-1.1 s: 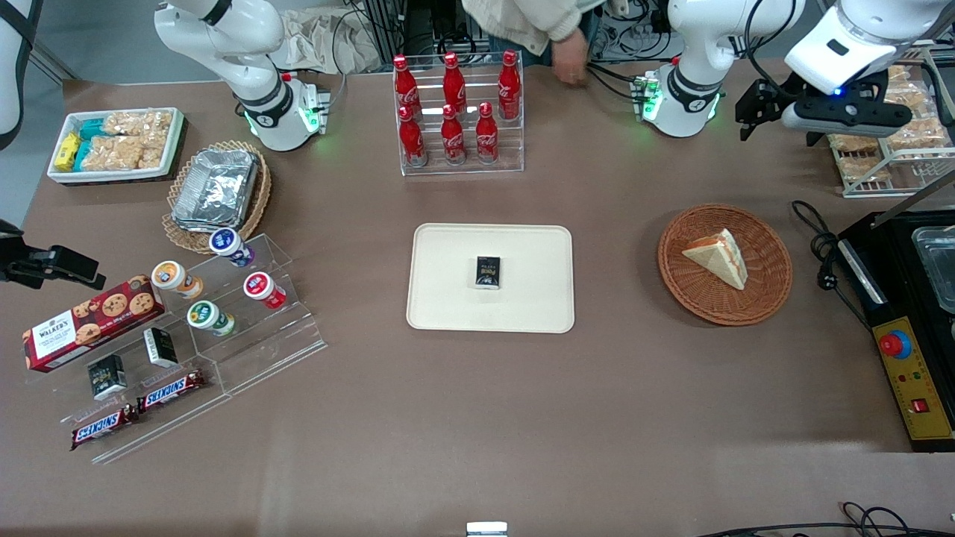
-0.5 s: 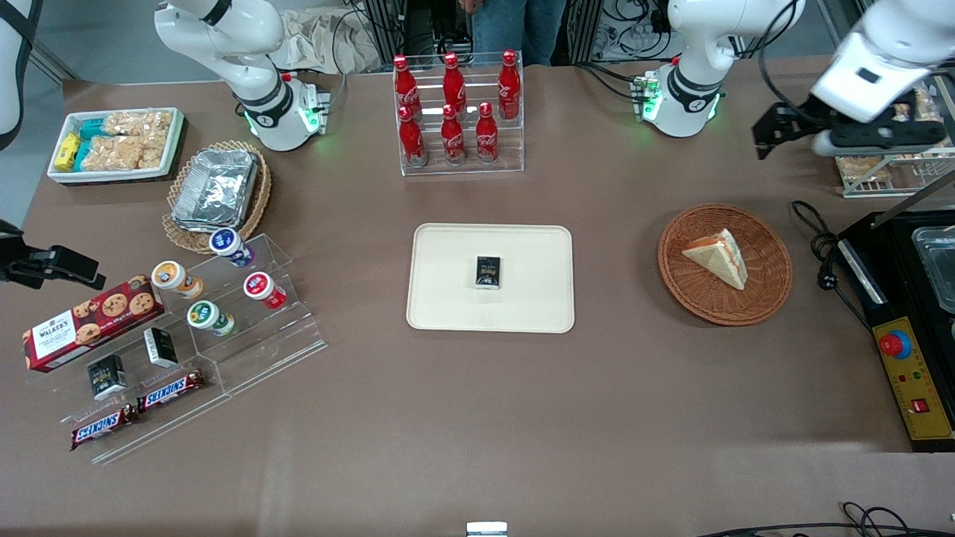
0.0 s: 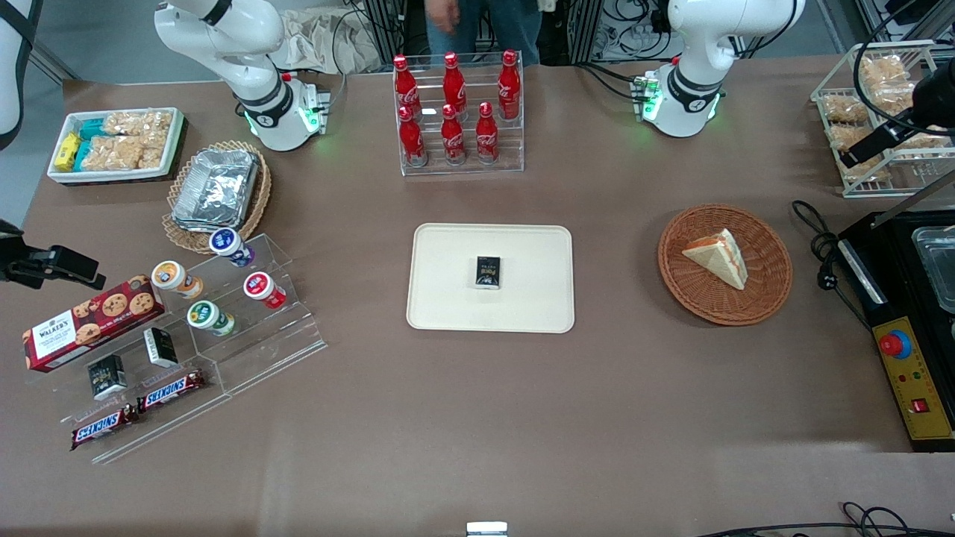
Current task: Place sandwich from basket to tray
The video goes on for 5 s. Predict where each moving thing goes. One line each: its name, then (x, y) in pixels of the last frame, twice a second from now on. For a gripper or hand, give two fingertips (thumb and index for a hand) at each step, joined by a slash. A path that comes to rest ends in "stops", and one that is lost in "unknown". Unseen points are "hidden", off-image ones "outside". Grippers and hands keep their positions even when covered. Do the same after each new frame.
wrapped triangular sandwich: (718, 258) (718, 258) (718, 258) (718, 258) (718, 258) (718, 258) (718, 258) (718, 259) (727, 264) (726, 256) (664, 248)
human hand: (455, 21)/(449, 33) (390, 30)/(386, 43) (387, 38)/(384, 53) (387, 46)/(384, 60) (388, 46)/(385, 60) (387, 44)/(383, 59) (401, 42)/(397, 56) (441, 38)/(436, 52) (465, 21)/(458, 34) (445, 27)/(438, 42) (413, 27)/(409, 41)
gripper: (846, 164)/(890, 138) (818, 175)/(853, 141) (784, 198)/(813, 161) (760, 226)/(785, 189) (742, 250)/(761, 213) (720, 260)/(739, 225) (712, 266)/(731, 232) (712, 265)/(725, 240) (725, 260)/(732, 248) (730, 246)/(737, 239) (643, 215)/(653, 211)

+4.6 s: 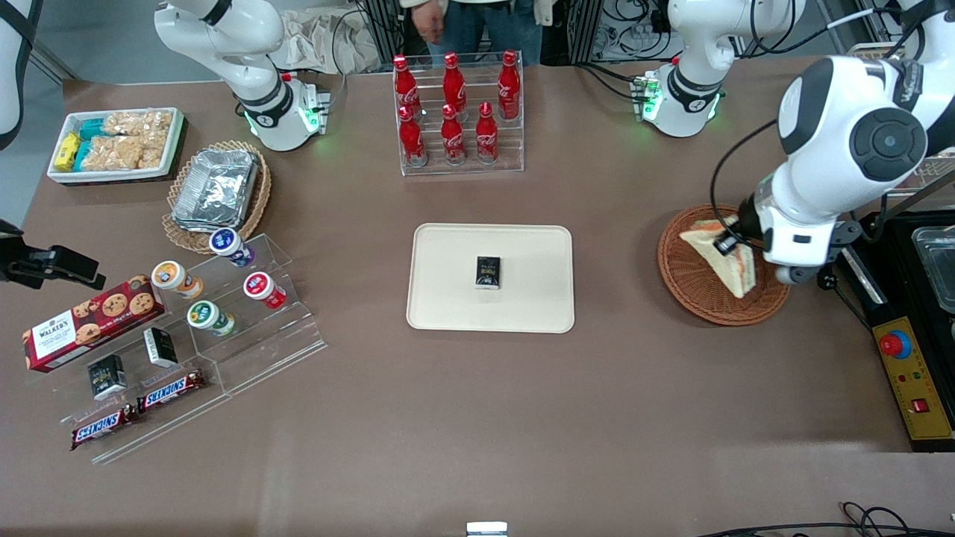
wrapped triangular sandwich: (725, 255) (656, 247) (586, 239) (563, 249) (552, 264) stops
human hand: (442, 28)/(436, 43) (409, 26)/(405, 41) (377, 24)/(375, 38) (380, 32)/(378, 46) (393, 43)/(389, 57) (394, 40)/(391, 54) (396, 41)/(393, 55) (404, 46)/(401, 59) (415, 48)/(410, 62) (454, 46)/(449, 59) (494, 40)/(488, 54)
gripper: (725, 244)/(732, 237) (632, 210)/(642, 206) (574, 203)/(584, 202) (555, 231)/(564, 232) (546, 245)/(554, 245) (548, 251)/(556, 251) (549, 254)/(558, 253) (543, 257)/(566, 256) (543, 271)/(586, 265) (591, 255)/(643, 247) (710, 204)/(769, 196)

